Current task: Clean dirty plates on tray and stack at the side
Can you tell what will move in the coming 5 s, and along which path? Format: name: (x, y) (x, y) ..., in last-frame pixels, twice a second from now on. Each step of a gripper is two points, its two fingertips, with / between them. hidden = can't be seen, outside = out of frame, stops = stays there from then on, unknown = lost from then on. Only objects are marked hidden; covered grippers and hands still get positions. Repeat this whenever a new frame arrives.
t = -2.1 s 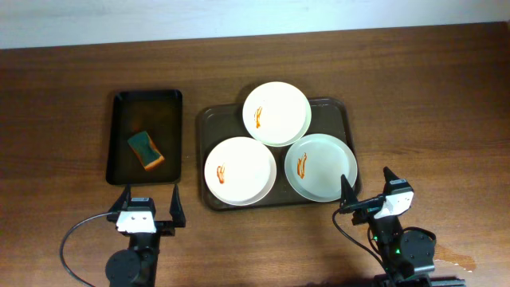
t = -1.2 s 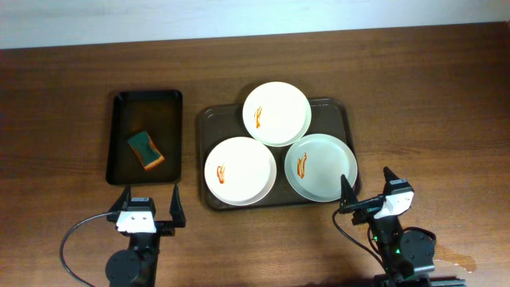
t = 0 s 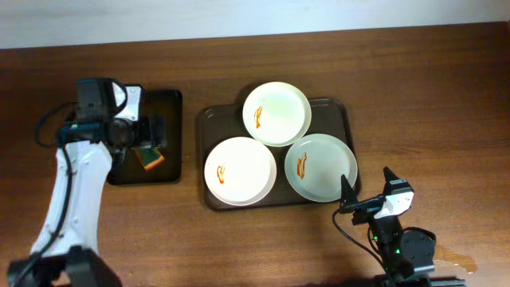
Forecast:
green and orange sponge: (146, 151) (146, 151) (146, 151) (145, 155) (147, 155) (151, 139) (126, 107) (111, 79) (110, 78) (155, 111) (212, 151)
robot's left gripper: (127, 130)/(165, 129) (121, 159)/(152, 139) (138, 170)/(160, 156) (134, 157)/(157, 143) (137, 164)/(166, 149) (155, 167)/(155, 167) (142, 143)/(142, 143) (130, 119)/(130, 119) (106, 75)/(106, 75) (140, 100)/(140, 100) (250, 174)/(250, 174)

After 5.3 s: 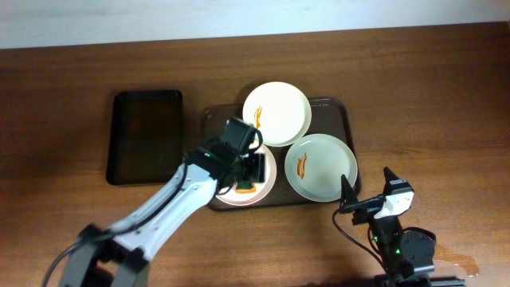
green and orange sponge: (245, 175) (245, 175) (245, 175) (245, 175) (245, 175) (245, 175) (245, 175) (226, 172) (222, 168) (207, 164) (219, 176)
robot's left gripper: (238, 167)/(263, 169) (193, 173)/(235, 174) (192, 185)/(234, 187) (192, 186)/(234, 187) (192, 186)/(234, 187) (212, 171)/(238, 170) (235, 172)/(255, 173) (219, 171)/(219, 171) (235, 152)/(235, 152) (201, 164)/(201, 164) (224, 170)/(224, 170)
robot's right gripper: (344, 177)/(384, 169) (344, 177)/(384, 169) (351, 164)/(393, 149) (274, 152)/(287, 150) (268, 167)/(279, 165) (271, 172)/(274, 171) (271, 170)/(273, 170) (269, 170)/(272, 170) (269, 171)/(271, 171) stops

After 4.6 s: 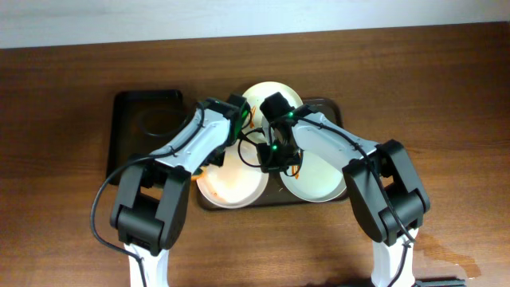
green and orange sponge: (201, 164) (224, 179) (196, 153) (181, 143) (190, 143) (190, 143) (191, 144) (192, 145) (194, 146) (219, 161) (231, 168)
pale pink plate: (232, 174) (234, 174) (235, 174) (258, 139) (278, 116) (343, 114) (398, 116) (398, 126) (398, 135) stops
cream plate: (270, 114) (270, 114) (270, 114) (270, 114) (270, 114) (270, 114) (263, 123) (250, 139) (237, 155) (229, 165) (230, 165)
robot's left gripper: (192, 161)/(192, 161) (223, 178)/(223, 178) (186, 149)/(186, 149) (178, 131)/(178, 131) (185, 134)/(185, 134) (185, 135)/(185, 135) (187, 133)/(187, 133) (189, 138)/(189, 138) (191, 136)/(191, 136) (218, 154)/(218, 154) (228, 167)/(228, 167)
robot's right gripper: (266, 171)/(266, 171) (268, 171)/(268, 171) (267, 170)/(268, 170) (302, 104)/(302, 104) (295, 99)/(295, 98) (382, 104)/(383, 104) (373, 118)/(395, 128) (294, 122)/(302, 122) (269, 155)/(269, 155) (261, 163)/(261, 163) (262, 162)/(262, 162)

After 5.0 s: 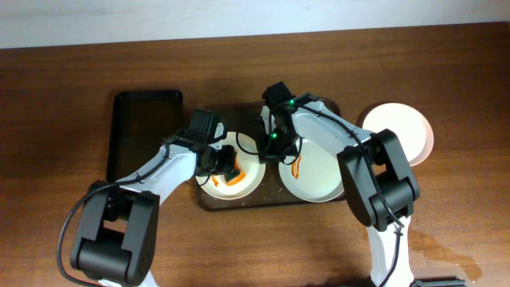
green and orange sponge: (231, 168) (208, 158) (197, 157) (157, 157) (147, 158) (174, 152) (191, 156) (204, 163) (186, 163) (149, 159) (143, 157)
cream plate: (230, 165) (229, 164) (228, 164) (237, 139) (252, 116) (242, 149) (235, 157) (229, 157) (231, 145) (236, 126) (241, 120)
robot's left gripper: (228, 167)/(228, 167) (204, 153)/(204, 153) (201, 180)/(201, 180) (133, 142)/(133, 142) (142, 149)/(142, 149) (167, 143)/(167, 143) (207, 157)/(207, 157) (212, 165)/(212, 165) (176, 145)/(176, 145) (125, 158)/(125, 158) (134, 159)/(134, 159)
robot's right gripper: (262, 162)/(262, 162) (261, 161)/(261, 161) (261, 161)/(261, 161) (278, 132)/(278, 132) (278, 104)/(278, 104) (280, 151)/(280, 151) (259, 154)/(260, 154) (259, 154)/(259, 154) (258, 155)/(258, 155) (271, 116)/(271, 115) (274, 113)/(274, 113)

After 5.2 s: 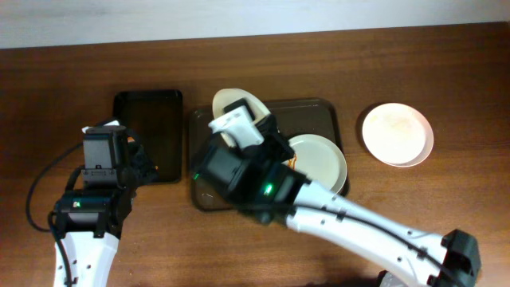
green and orange sponge: (143, 157) (144, 157) (144, 157) (144, 157) (145, 157) (145, 157) (145, 157) (159, 159) (198, 165) (244, 172) (245, 173)
cream plate: (243, 120) (337, 124) (398, 135) stops
pale blue plate: (311, 168) (311, 168) (311, 168) (311, 168) (309, 167) (297, 163) (290, 160) (278, 164) (254, 172) stops
robot's left gripper: (134, 159)/(134, 159) (136, 161)/(136, 161) (137, 160)/(137, 160) (137, 160)/(137, 160) (138, 160)/(138, 160) (138, 160)/(138, 160) (138, 160)/(138, 160) (138, 160)/(138, 160) (203, 164)/(203, 164) (249, 171)/(249, 171) (236, 168)/(246, 169)
robot's right gripper: (274, 117)/(274, 117) (430, 127)/(430, 127) (395, 132)/(420, 150) (334, 175)/(354, 181) (331, 179)/(346, 186) (311, 181)/(320, 183) (315, 166)/(337, 174) (311, 164)/(316, 166) (284, 176)/(284, 176) stops

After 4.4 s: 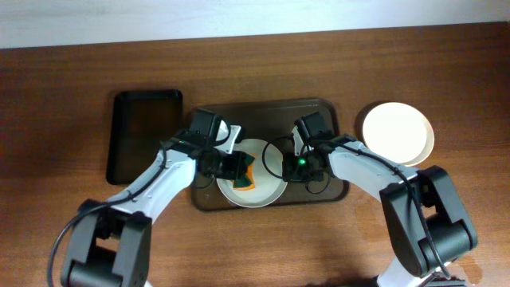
green and orange sponge: (244, 171) (245, 173) (246, 175) (234, 171) (236, 170) (252, 170) (251, 170) (232, 165) (229, 165) (194, 156) (181, 145)
robot's left gripper: (245, 170)/(245, 170) (238, 166)/(248, 167) (241, 170)/(250, 172) (240, 171)/(240, 171) (219, 150)/(219, 150) (252, 169)/(252, 169) (253, 171)/(253, 171) (208, 157)/(208, 157) (235, 159)/(235, 159) (184, 139)/(184, 139) (180, 139)/(180, 139)
robot's right gripper: (284, 176)/(284, 176) (283, 175)/(284, 175) (283, 176)/(284, 176) (283, 176)/(284, 176) (281, 177)/(281, 177) (294, 172)/(294, 172) (282, 172)/(282, 172) (282, 174)/(282, 174) (285, 172)/(285, 172) (290, 163)/(290, 163) (282, 171)/(302, 168)

